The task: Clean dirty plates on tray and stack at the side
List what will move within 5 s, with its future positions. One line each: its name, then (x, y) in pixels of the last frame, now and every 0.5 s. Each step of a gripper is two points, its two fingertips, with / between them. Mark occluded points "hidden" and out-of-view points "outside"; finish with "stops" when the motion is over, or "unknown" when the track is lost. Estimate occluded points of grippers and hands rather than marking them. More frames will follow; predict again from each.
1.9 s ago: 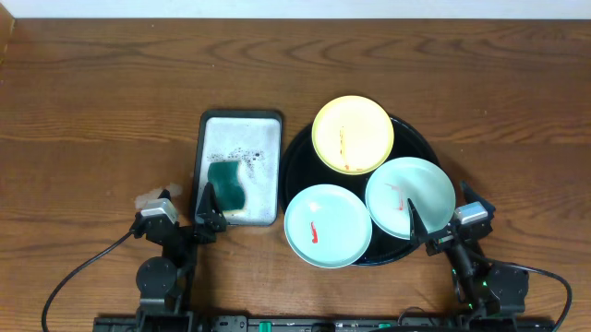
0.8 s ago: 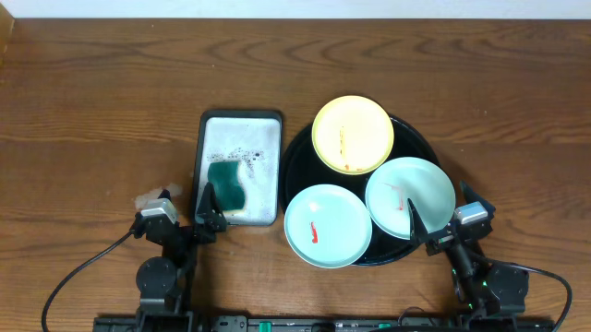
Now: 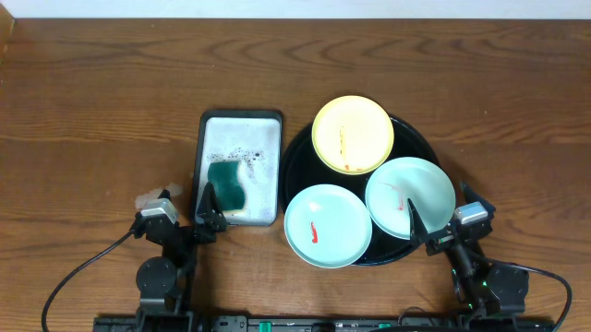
green and yellow sponge: (226, 186) (226, 186) (226, 186) (226, 186) (226, 186) (232, 188) (236, 191) (235, 194) (233, 197) (242, 186) (258, 166)
robot's left gripper: (168, 192)/(208, 184) (168, 191)/(208, 184) (174, 191)/(211, 182) (172, 179)/(214, 161) (203, 184)/(242, 172) (209, 183)/(235, 176) (231, 183)/(235, 182) (220, 187)/(240, 182) (232, 193)/(234, 192) (232, 169)/(234, 168) (259, 160)/(261, 160)
robot's right gripper: (409, 200)/(458, 184) (410, 199)/(459, 182) (406, 200)/(455, 179) (424, 151)/(475, 139) (405, 144)/(440, 139) (382, 173)/(419, 164) (425, 150)/(465, 162) (427, 176)/(467, 188) (428, 176)/(466, 186) (421, 183)/(451, 191) (444, 186)/(474, 198)

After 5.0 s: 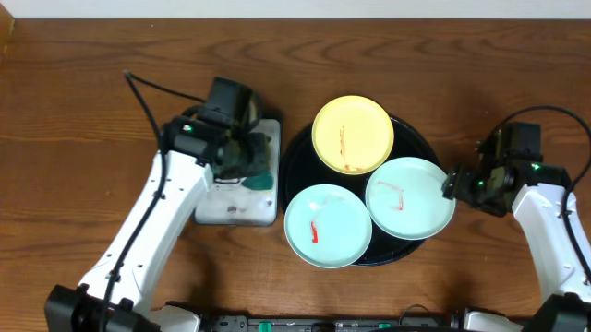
green and yellow sponge: (258, 166) (330, 160) (386, 173) (391, 193) (385, 187) (399, 186) (405, 199) (387, 182) (398, 192) (388, 190) (372, 181)
mint plate with thin red streaks: (410, 198) (408, 195) (407, 192) (406, 191) (403, 190) (403, 189) (402, 191) (396, 188) (398, 191) (383, 181) (371, 173)
mint plate with thick red smear: (328, 226) (327, 225) (327, 225) (327, 225) (325, 224) (323, 224) (323, 224) (322, 225) (321, 226) (320, 230) (318, 233)
yellow plate: (353, 135) (350, 133) (349, 132) (348, 131) (344, 130) (343, 130) (342, 130) (336, 127) (334, 126) (323, 117) (316, 110)
robot's left gripper: (259, 160)/(261, 160) (307, 150)/(310, 150) (399, 174)/(401, 174) (397, 194)/(399, 194) (374, 184)/(376, 184) (410, 182)/(412, 182) (389, 195)/(391, 195) (368, 177)/(370, 177) (405, 190)/(408, 190) (392, 190)/(394, 190) (371, 175)/(373, 175)
robot's right gripper: (444, 186)/(474, 198) (446, 200)/(446, 200) (447, 203)/(447, 203) (447, 201)/(447, 201) (442, 201)/(442, 201) (444, 202)/(444, 202) (442, 202)/(442, 202) (442, 202)/(442, 202) (438, 201)/(438, 201) (440, 199)/(440, 199) (416, 178)/(427, 179)

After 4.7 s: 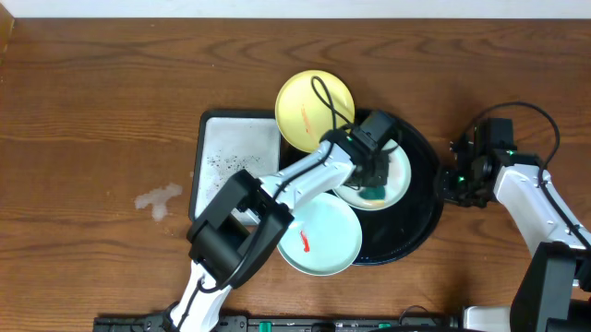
green and yellow sponge: (373, 181) (372, 182) (371, 182) (363, 178) (331, 156) (245, 160) (226, 182) stops
mint plate with thin red streaks: (371, 173) (371, 173) (370, 173) (381, 175) (379, 174) (381, 175) (393, 175) (404, 165) (402, 161) (396, 159) (392, 159)
yellow plate: (315, 112) (316, 109) (317, 107) (334, 96) stops
robot's left gripper: (370, 175)/(372, 175) (373, 176)/(375, 176) (370, 177)/(372, 177) (361, 175)/(363, 175) (324, 145)/(327, 145) (239, 159)/(243, 158) (214, 173)/(237, 168) (196, 165)/(234, 156) stops
robot's right gripper: (433, 191)/(440, 193) (405, 170)/(416, 170) (404, 179)/(404, 179) (436, 184)/(436, 184) (418, 183)/(431, 186) (414, 179)/(414, 179) (439, 175)/(439, 175) (450, 161)/(450, 161) (434, 158)/(434, 158) (429, 156)/(429, 156) (425, 156)/(425, 156)

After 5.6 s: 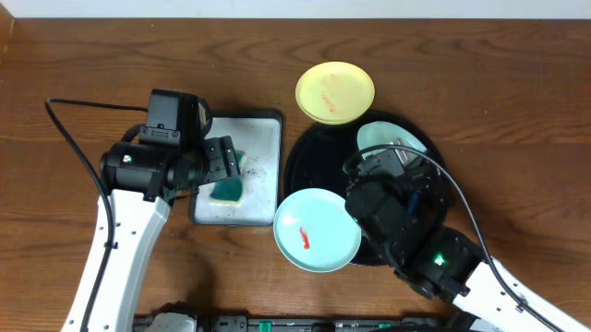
mint plate with thin red streaks: (393, 155) (401, 154) (431, 154) (493, 166) (528, 182) (522, 184) stops
mint plate with thick red smear: (318, 231) (318, 231) (318, 231) (318, 231) (318, 231) (320, 228) (333, 216) (346, 204) (354, 202) stops
robot's left gripper: (192, 167)/(232, 157) (192, 167)/(232, 157) (192, 167)/(232, 157) (192, 167)/(232, 157) (192, 167)/(232, 157) (192, 167)/(232, 157) (192, 167)/(232, 157) (192, 167)/(232, 157) (192, 167)/(232, 157) (196, 159)/(236, 150) (210, 186)/(234, 181)
robot's right gripper: (428, 154)/(428, 154) (431, 155)/(431, 155) (457, 159)/(457, 159) (555, 200)/(555, 200) (537, 185)/(547, 212) (415, 193)/(433, 197) (356, 237)/(363, 236) (382, 193)/(382, 193) (383, 199)/(402, 198) (391, 179)/(413, 176) (389, 182)/(412, 178)

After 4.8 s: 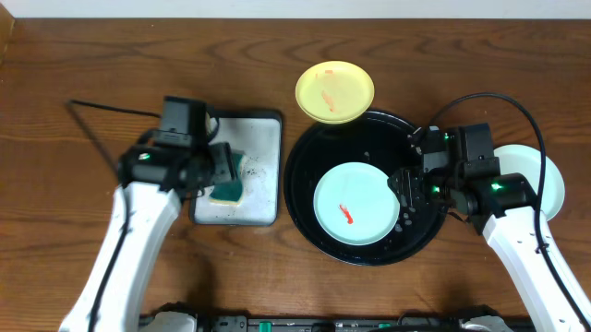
green and yellow sponge: (227, 179) (230, 182) (230, 184) (230, 188) (245, 172) (306, 179) (352, 186) (359, 184) (366, 182) (377, 187) (348, 197)
mint plate with thick red smear: (356, 204) (356, 204) (356, 204) (356, 204) (356, 204) (360, 190) stops
robot's left gripper: (200, 171)/(230, 165) (226, 183)/(235, 181) (229, 184)/(232, 183) (229, 189)/(232, 189) (247, 174)/(250, 173) (308, 182)/(310, 181) (357, 191)/(359, 191) (336, 191)/(338, 191) (349, 183)/(351, 183) (378, 192)/(381, 192) (339, 200)/(342, 200)
robot's right gripper: (389, 182)/(412, 179) (390, 184)/(412, 180) (414, 179)/(432, 179) (406, 181)/(427, 180) (391, 192)/(403, 191) (400, 196)/(400, 196) stops

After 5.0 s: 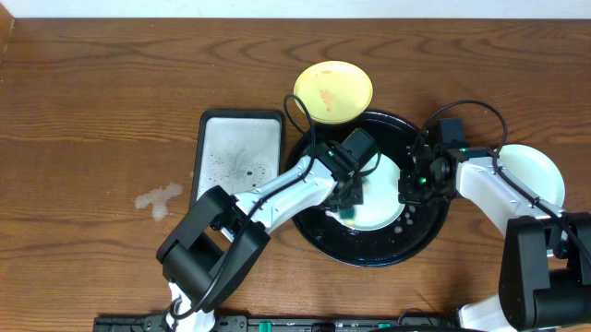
green and yellow sponge: (348, 197) (343, 183) (365, 192) (351, 175) (324, 155) (316, 154) (354, 185) (346, 188) (316, 173) (278, 168) (238, 177)
mint plate with thick red smear: (364, 190) (361, 189) (364, 190) (364, 191) (362, 192) (361, 191) (354, 200) stops
robot's left gripper: (339, 200)/(342, 200) (344, 183)/(347, 183) (379, 197)/(382, 197) (332, 189)/(334, 189) (299, 161)/(302, 161) (313, 153)/(316, 153) (359, 198)/(361, 198) (338, 186)/(341, 185) (311, 184)/(313, 184) (264, 142)/(266, 142) (229, 176)/(242, 173)
robot's right gripper: (403, 197)/(403, 197) (401, 197)/(401, 197) (403, 197)/(403, 197) (402, 197)/(402, 197) (403, 191)/(403, 191) (398, 186)/(398, 186) (391, 190)/(391, 190) (392, 193)/(392, 193) (387, 196)/(387, 196) (388, 198)/(396, 198) (399, 192)/(399, 192)

